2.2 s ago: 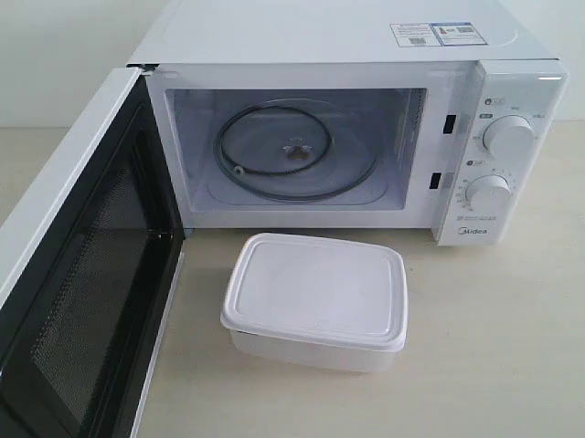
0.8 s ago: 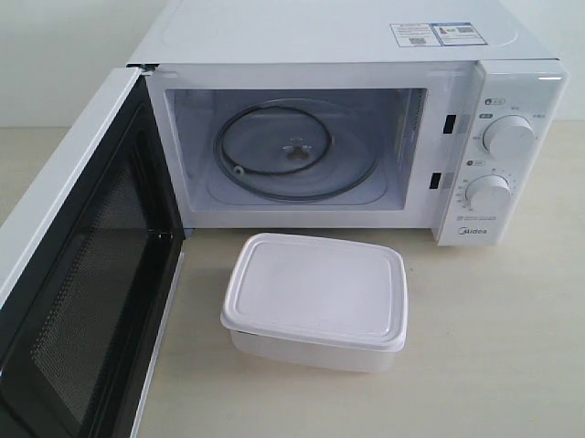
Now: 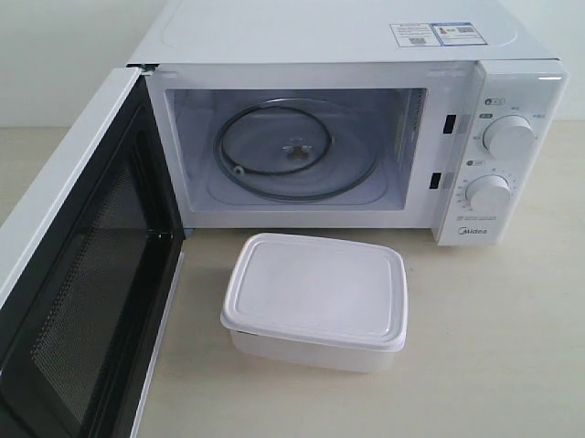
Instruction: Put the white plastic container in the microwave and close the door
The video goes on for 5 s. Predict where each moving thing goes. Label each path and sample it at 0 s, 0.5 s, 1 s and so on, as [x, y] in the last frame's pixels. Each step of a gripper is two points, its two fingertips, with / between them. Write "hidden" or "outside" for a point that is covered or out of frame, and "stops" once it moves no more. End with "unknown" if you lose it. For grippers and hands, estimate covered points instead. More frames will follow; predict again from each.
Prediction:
white plastic container: [314, 302] [314, 302] [314, 302] [314, 302] [314, 302] [314, 302] [314, 302] [304, 307] [276, 320] [226, 353] [204, 371]
robot's right gripper: outside outside outside outside [528, 162]/[528, 162] [457, 253]/[457, 253] [408, 246]/[408, 246] [392, 239]/[392, 239] [353, 293]/[353, 293] [302, 324]/[302, 324] [318, 352]/[318, 352]

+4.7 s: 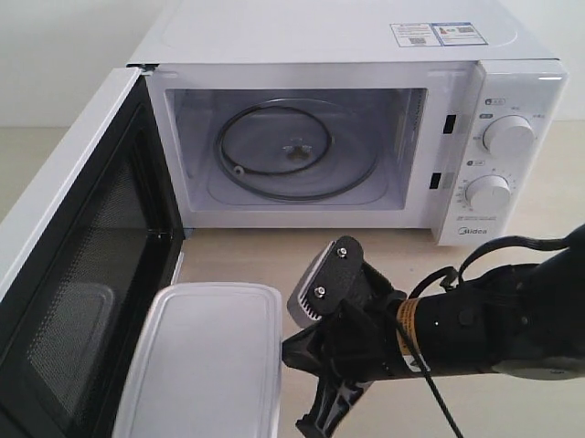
white plastic container: [202, 371] [205, 371] [206, 371] [206, 371] [206, 371] [206, 371] [206, 371] [207, 371] [208, 371] [219, 350] [236, 316]
robot's right gripper: [282, 354]/[282, 354] [327, 344]/[327, 344] [351, 333]/[351, 333] [307, 361]/[307, 361] [314, 386]/[314, 386] [296, 397]/[303, 401] [291, 386]/[304, 398] [259, 380]/[275, 392] [266, 380]/[284, 392] [275, 375]/[282, 379] [299, 332]/[306, 336]

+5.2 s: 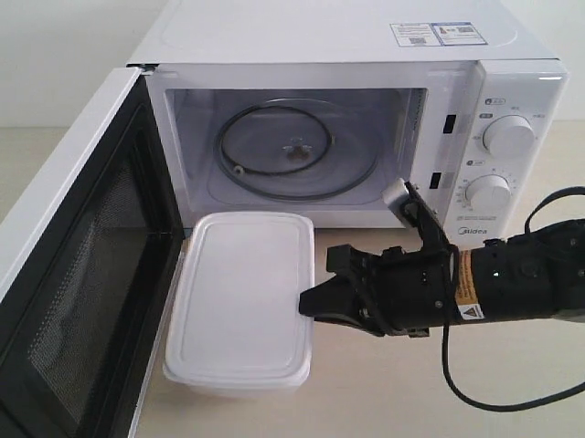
white plastic container: [241, 304] [289, 217] [311, 183] [298, 159] [303, 148] [308, 139] [308, 141] [302, 140] [298, 139] [300, 141] [304, 149]
robot's right gripper: [299, 306]/[305, 310] [334, 234]/[338, 241] [336, 215]/[339, 223] [314, 183]/[318, 191] [323, 158]/[327, 166] [311, 151]/[315, 159] [320, 155]/[323, 163] [304, 150]/[307, 158] [305, 149]/[307, 157] [302, 137]/[312, 167] [295, 146]/[308, 180]

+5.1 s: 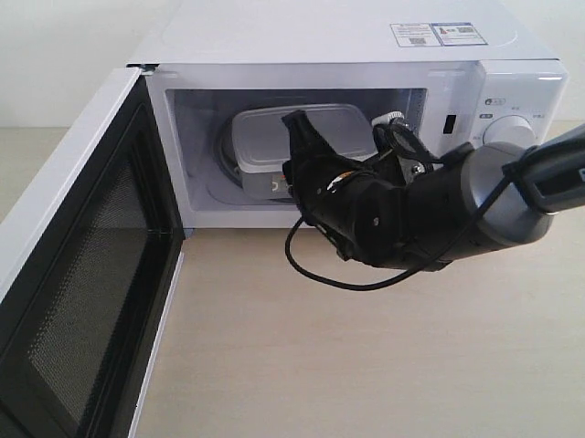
robot's right gripper: [288, 166]/[299, 190] [268, 208]/[268, 208] [253, 227]/[253, 227] [269, 195]/[269, 195] [292, 185]/[292, 185] [297, 186]/[297, 186] [296, 223]/[296, 223] [462, 246]/[463, 245] [553, 220]/[553, 220] stops

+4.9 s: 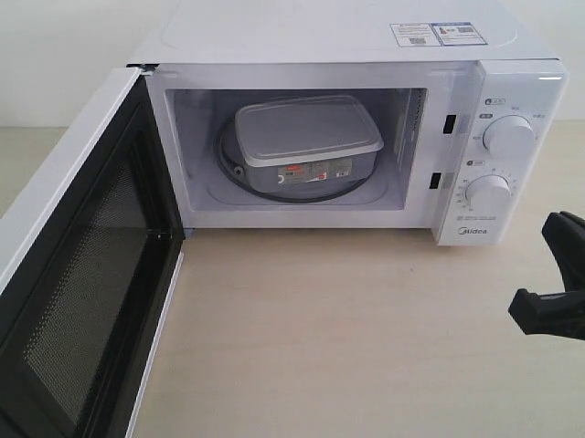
microwave door: [81, 278] [81, 278] [81, 278] [81, 278] [81, 278] [110, 279] [214, 279] [269, 252] [297, 220] [310, 189] [306, 164]
robot's left gripper: outside outside outside outside outside [19, 261]/[22, 262] [154, 240]/[157, 242] [216, 226]/[219, 227] [233, 173]/[236, 174] [258, 142]/[261, 143] [253, 134]/[256, 135]
robot's right gripper: [554, 221]/[554, 221] [554, 221]/[554, 221] [555, 220]/[555, 220] outside outside outside outside outside [563, 76]/[563, 76] [514, 119]/[514, 119] [458, 149]/[459, 149]

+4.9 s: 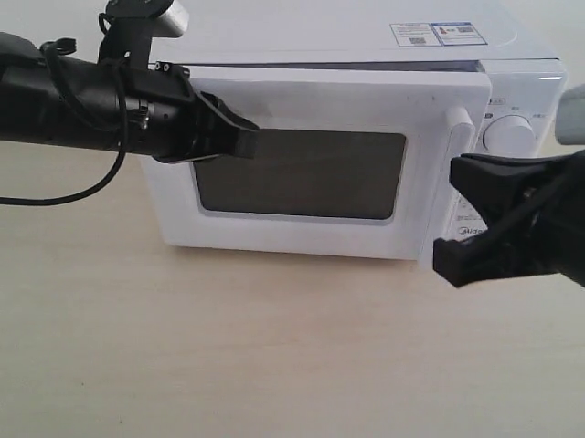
microwave door: [306, 163] [308, 167] [308, 167] [307, 165] [306, 163] [304, 161] [304, 159] [302, 156] stops
robot's left gripper: [253, 135]/[257, 136] [249, 132]/[252, 133] [249, 131]/[252, 132] [238, 118]/[241, 119] [152, 133]/[156, 134] [37, 125]/[41, 127] [24, 153]/[28, 155] [20, 152]/[25, 153] outside/[3, 137] outside/[0, 134] outside/[0, 134]
robot's right gripper: [457, 164]/[457, 164] [418, 135]/[419, 135] [405, 127]/[406, 127] [401, 116]/[401, 116] [401, 117]/[401, 117] [424, 114]/[424, 114] [411, 100]/[411, 100] [421, 104]/[421, 104] [411, 162]/[412, 162] [419, 152]/[419, 152] [427, 140]/[427, 140]

